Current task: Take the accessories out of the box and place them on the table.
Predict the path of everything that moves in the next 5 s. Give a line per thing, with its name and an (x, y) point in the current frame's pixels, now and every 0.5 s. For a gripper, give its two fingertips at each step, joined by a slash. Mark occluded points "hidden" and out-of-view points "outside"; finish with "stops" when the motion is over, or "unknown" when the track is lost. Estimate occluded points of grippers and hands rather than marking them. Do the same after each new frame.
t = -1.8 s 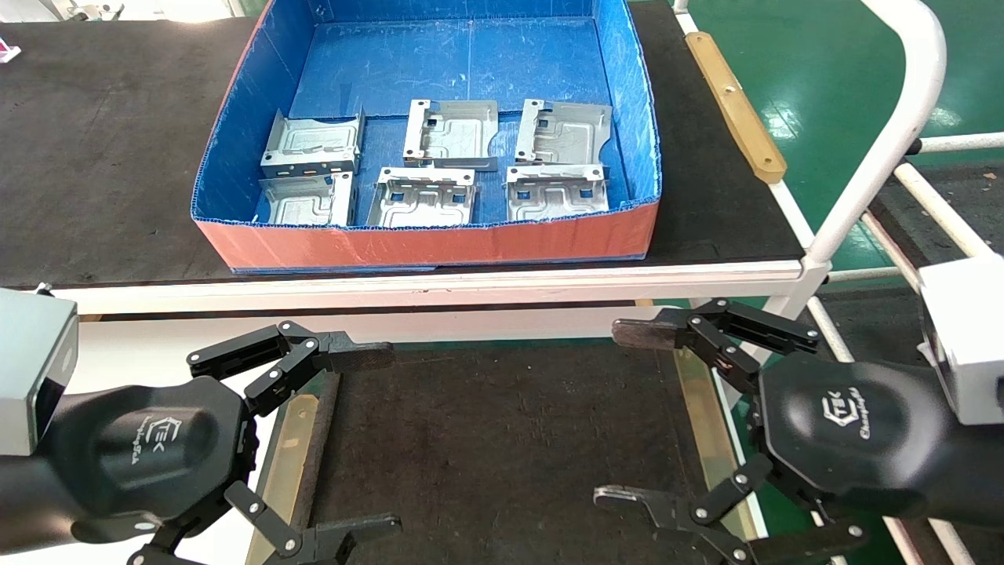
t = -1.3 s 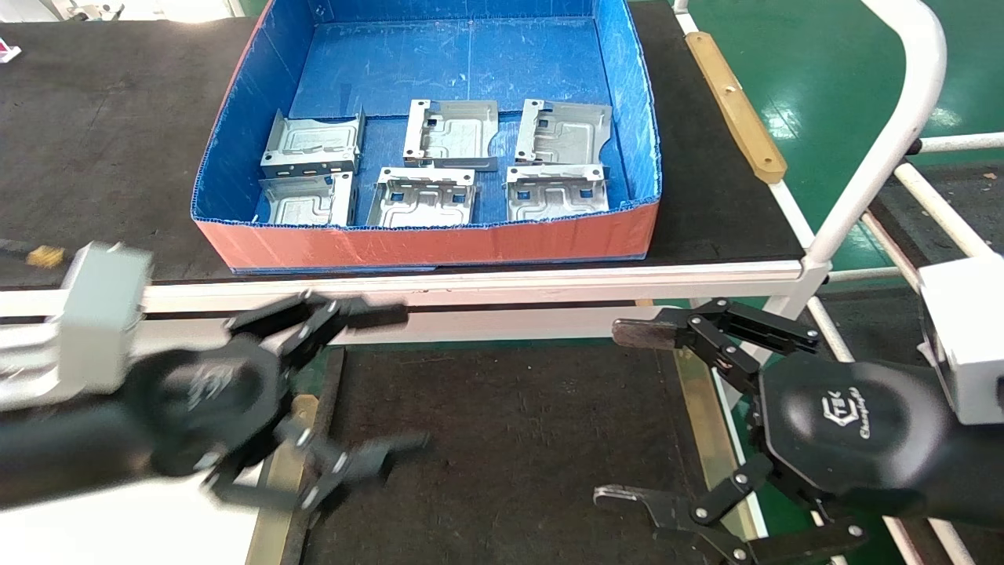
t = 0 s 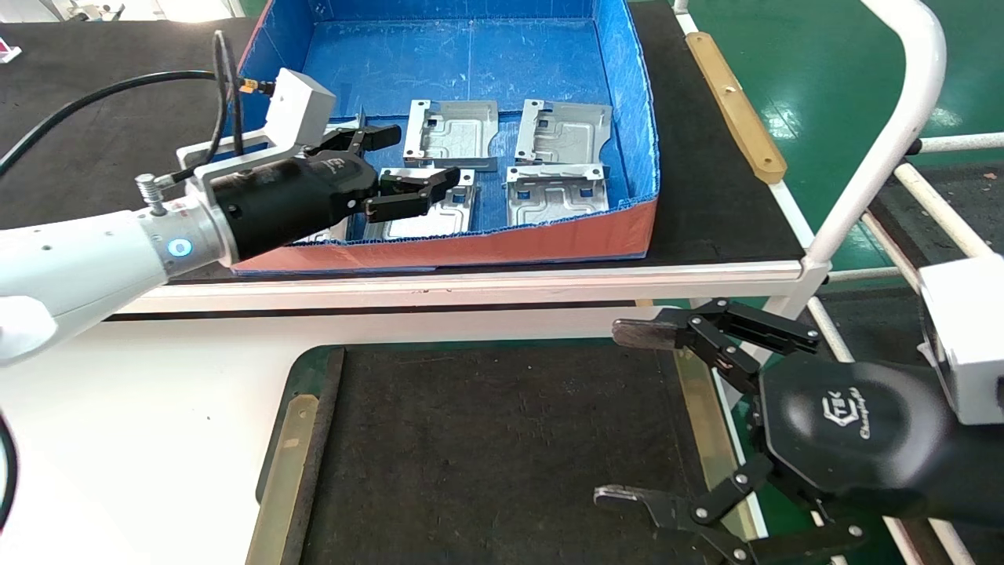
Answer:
silver metal bracket: (452, 133) (452, 133) (452, 133) (452, 133) (451, 130) (454, 131) (459, 134) (465, 142) (456, 130) (451, 97) (447, 92)
silver metal bracket: (422, 202) (421, 201) (422, 199) (422, 199) (422, 199) (422, 199) (422, 199) (408, 203) (398, 206) stops
robot's left gripper: (447, 174)/(401, 136) (458, 144)/(410, 108) (449, 134)/(400, 98) (445, 135)/(396, 99) (443, 143)/(395, 111) (442, 143)/(396, 112) (439, 138)/(405, 115) (432, 130)/(417, 120) (417, 109)/(409, 104) (413, 52)/(405, 47) (408, 59)/(401, 51)
robot's right gripper: (675, 469)/(670, 342) (675, 469)/(670, 342) (675, 469)/(670, 342) (675, 469)/(670, 342) (675, 469)/(670, 341) (675, 469)/(670, 341) (669, 461)/(666, 345) (655, 437)/(654, 361) (646, 409)/(646, 383) (645, 399)/(645, 392) (645, 399)/(645, 393)

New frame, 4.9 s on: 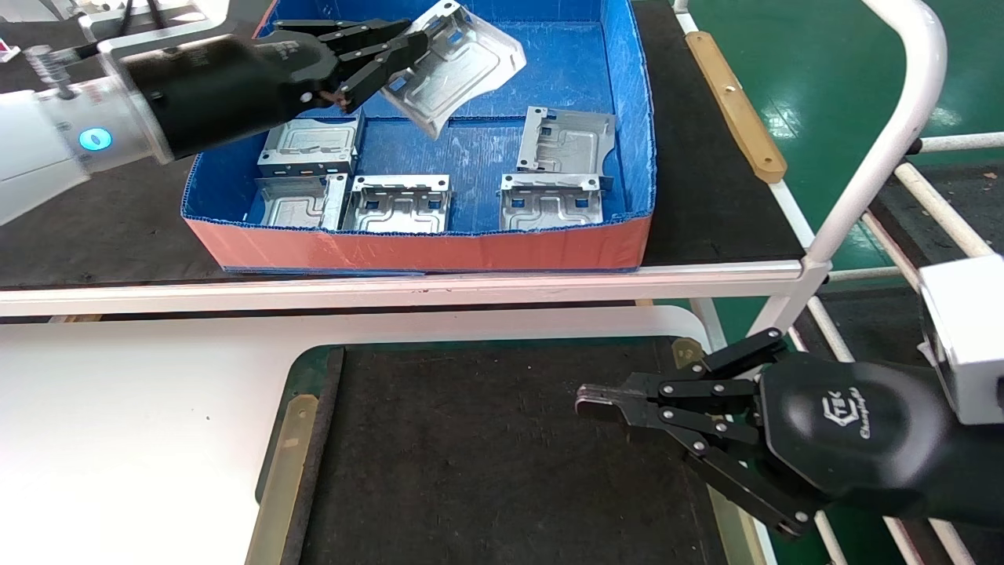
silver metal bracket: (453, 67) (424, 190) (400, 248) (413, 380) (471, 427) (540, 458) (559, 446) (579, 434) (601, 442) (618, 457) (625, 465)
robot's left gripper: (412, 45)/(404, 37) (390, 138)/(384, 128) (380, 212)/(375, 201) (400, 328)/(397, 315) (456, 374)/(454, 361) (528, 408)/(525, 396) (548, 406)/(545, 396) (557, 393)/(555, 384) (580, 402)/(577, 393) (596, 416)/(593, 406) (602, 424)/(599, 413)
robot's right gripper: (645, 399)/(645, 393) (645, 399)/(645, 393) (645, 400)/(645, 391) (647, 415)/(647, 378) (659, 445)/(657, 356) (672, 465)/(668, 343) stops

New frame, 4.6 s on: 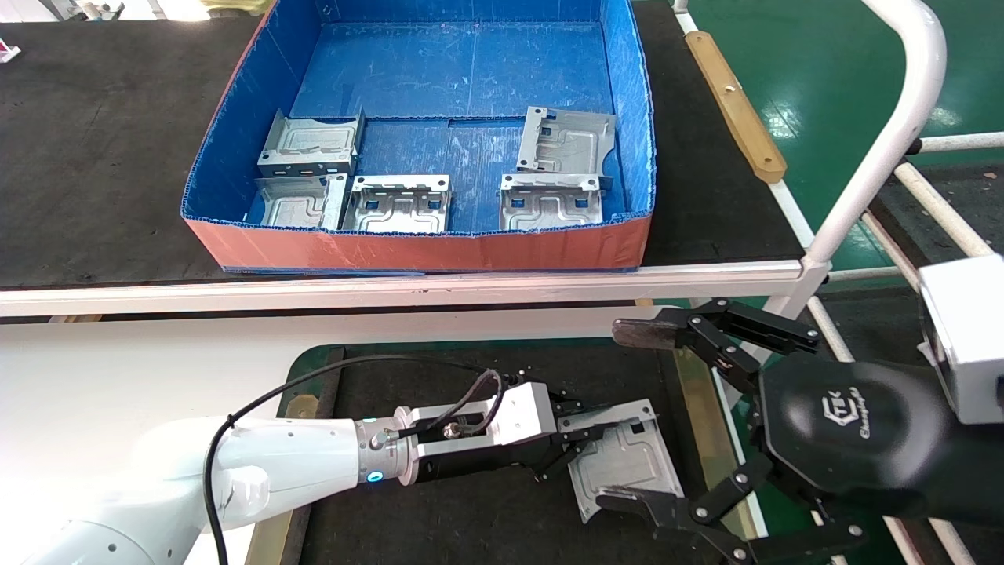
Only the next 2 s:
robot's left gripper: (598, 418)/(595, 408) (602, 425)/(599, 414) (602, 429)/(597, 409) (598, 434)/(585, 389) (568, 408)/(543, 343)

